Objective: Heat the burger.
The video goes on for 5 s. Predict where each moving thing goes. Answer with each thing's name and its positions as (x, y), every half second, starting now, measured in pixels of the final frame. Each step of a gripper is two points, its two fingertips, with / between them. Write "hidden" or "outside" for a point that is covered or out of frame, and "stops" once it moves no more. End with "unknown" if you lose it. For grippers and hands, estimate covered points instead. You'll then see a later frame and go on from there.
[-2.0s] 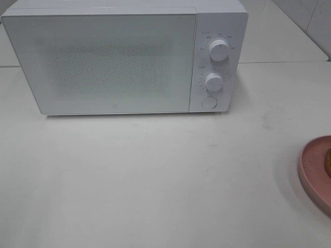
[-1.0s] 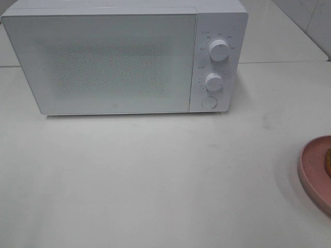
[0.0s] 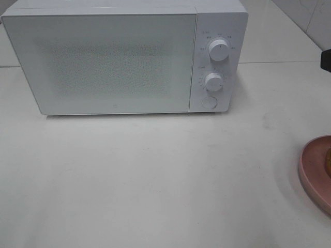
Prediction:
black robot gripper: outside (295, 51)/(330, 50) (271, 58)/(319, 56) (249, 81)/(298, 77) (229, 98)/(282, 95) (222, 103)/(275, 104) (227, 98)/(267, 115) (236, 101)/(251, 125) (236, 119)/(239, 124) (232, 132)/(234, 137) (230, 118)/(232, 122)

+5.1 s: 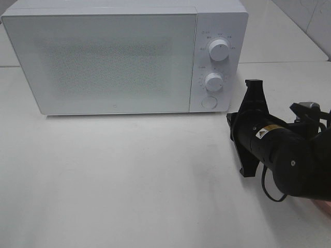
white microwave door: (105, 64) (105, 64) (105, 64) (105, 64) (105, 64) (105, 67) (84, 90) (63, 114) (60, 117) stops
black robot gripper: (229, 115)/(231, 119) (218, 107)/(219, 110) (208, 105)/(209, 108) (208, 101)/(209, 104) (206, 101)/(208, 104) (206, 100)/(208, 103) (206, 100)/(208, 103) (206, 99)/(208, 102) (207, 99)/(208, 102) (205, 102)/(207, 105) (204, 115)/(206, 118)

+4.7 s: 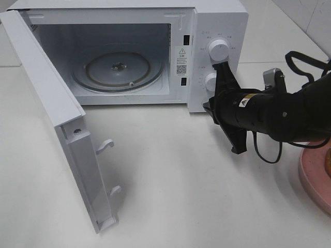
pink plate: (322, 175) (322, 175) (322, 175) (322, 175) (322, 175) (322, 175) (322, 175) (322, 175) (322, 175) (324, 172) (327, 168)
black robot gripper: (204, 104)/(205, 107) (204, 122)/(206, 125) (224, 143)/(227, 145) (243, 164)/(247, 164) (270, 170)/(274, 170) (288, 185)/(298, 175) (285, 200)/(306, 178) (297, 200)/(310, 183) (304, 198)/(312, 186) (316, 196)/(320, 186) (326, 189)/(329, 180)

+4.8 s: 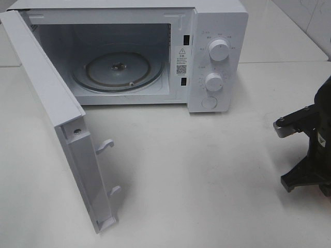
pink plate: (327, 168) hidden hidden (317, 130) (297, 135) (267, 138) (239, 137) (229, 129) (219, 122) (210, 116) (197, 112)
burger: hidden hidden hidden (324, 106) (299, 106) (255, 112) (220, 114) (209, 108) (199, 103) (189, 97) (179, 94)
black robot gripper: (326, 195)/(329, 185) (326, 181)/(330, 173) (326, 169)/(330, 161) (323, 159)/(327, 149) (315, 148)/(318, 135) (296, 128)/(296, 114) (268, 123)/(268, 110) (260, 113)/(258, 102) (251, 103)/(249, 93) (243, 95)/(240, 85) (231, 92)/(227, 83)

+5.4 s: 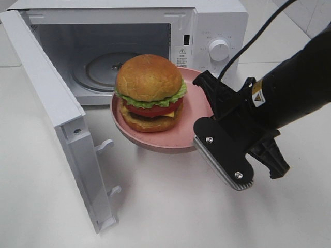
pink plate: (168, 109) (138, 96) (124, 86) (115, 77) (114, 72) (113, 68) (113, 66) (119, 64) stops
burger: (150, 93) (124, 82) (112, 72) (103, 62) (100, 57) (98, 53) (100, 52) (107, 50) stops
black robot gripper: (200, 90)/(196, 81) (164, 74)/(161, 66) (146, 62)/(143, 54) (135, 53)/(132, 46) (130, 50)/(127, 43) (126, 47)/(123, 41) (124, 47)/(122, 40) (129, 47)/(127, 40) (127, 56)/(125, 39) (128, 75)/(128, 36) (138, 98)/(140, 35)

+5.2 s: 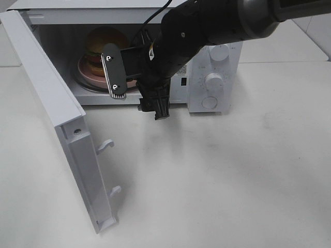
black robot gripper: (142, 107)/(145, 34) (166, 114)/(172, 48) (191, 121)/(198, 62) (224, 129)/(228, 91) (267, 148)/(266, 113) outside outside outside outside outside outside

